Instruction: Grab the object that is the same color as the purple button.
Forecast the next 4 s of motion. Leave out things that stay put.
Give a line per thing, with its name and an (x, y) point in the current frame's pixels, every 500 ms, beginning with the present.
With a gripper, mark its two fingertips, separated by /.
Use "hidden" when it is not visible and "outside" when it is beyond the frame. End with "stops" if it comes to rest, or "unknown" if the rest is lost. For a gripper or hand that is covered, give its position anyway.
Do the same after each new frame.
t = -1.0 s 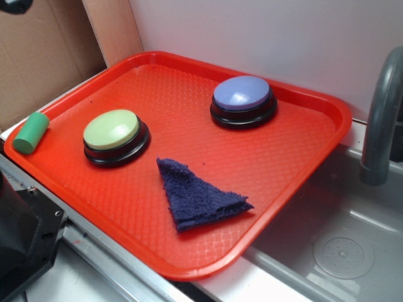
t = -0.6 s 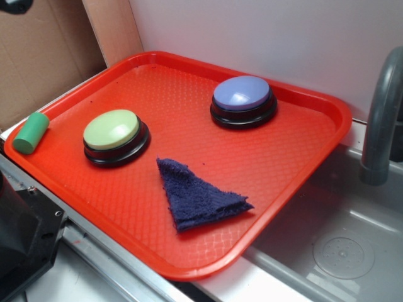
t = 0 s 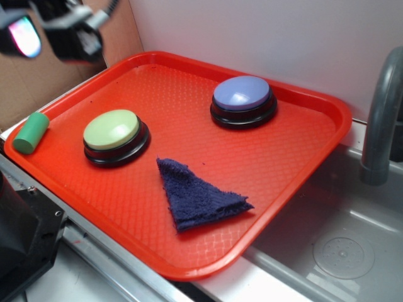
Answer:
dark purple cloth: (196, 199) (196, 199) (196, 199) (197, 199) (198, 200) (181, 182) (150, 151) (119, 120) (101, 101)
robot's right gripper: (40, 61)/(88, 63) (99, 131)/(161, 114) (146, 176)/(203, 154) (165, 200)/(217, 180) (174, 203)/(219, 185) (181, 198)/(210, 187) (177, 178)/(199, 176) (145, 129)/(166, 131) (107, 74)/(123, 79)

